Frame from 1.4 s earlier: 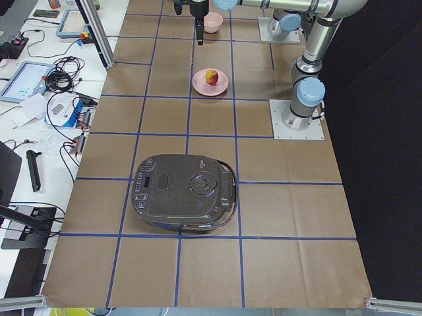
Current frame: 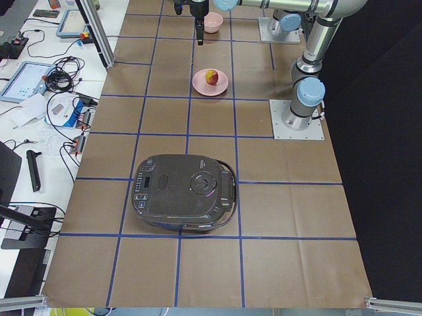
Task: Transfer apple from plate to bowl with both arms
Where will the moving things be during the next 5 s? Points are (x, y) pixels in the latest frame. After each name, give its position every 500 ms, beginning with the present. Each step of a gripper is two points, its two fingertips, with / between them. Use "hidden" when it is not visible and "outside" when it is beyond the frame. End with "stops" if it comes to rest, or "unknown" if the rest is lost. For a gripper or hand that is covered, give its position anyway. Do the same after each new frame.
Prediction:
red-yellow apple: (212, 77) (212, 77) (212, 77) (212, 77) (212, 77) (212, 77) (212, 77) (212, 77) (212, 77) (210, 71) (207, 63)
left gripper: (200, 45)/(200, 40) (201, 46)/(201, 41) (202, 46)/(201, 41) (202, 47)/(202, 41) (203, 47)/(202, 42) (205, 53)/(204, 48) (208, 65)/(207, 60) (209, 74)/(209, 68) (210, 80)/(210, 73) (209, 75)/(209, 68) (207, 68)/(207, 60)
right gripper: outside outside outside outside outside (212, 18)/(212, 15) (211, 19)/(211, 16) (209, 23)/(209, 20) (206, 29)/(206, 27) outside outside

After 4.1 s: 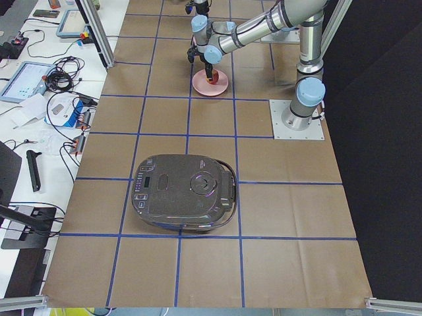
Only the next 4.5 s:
red-yellow apple: (212, 77) (209, 69) (207, 62) (206, 56) (205, 51) (205, 46) stops
left gripper: (210, 81)/(210, 74) (209, 74)/(208, 66) (207, 66)/(206, 59) (206, 59)/(205, 53) (208, 52)/(206, 47) (210, 45)/(207, 41) (206, 40)/(205, 35) (203, 41)/(203, 36) (201, 43)/(200, 38) (199, 45)/(198, 39)

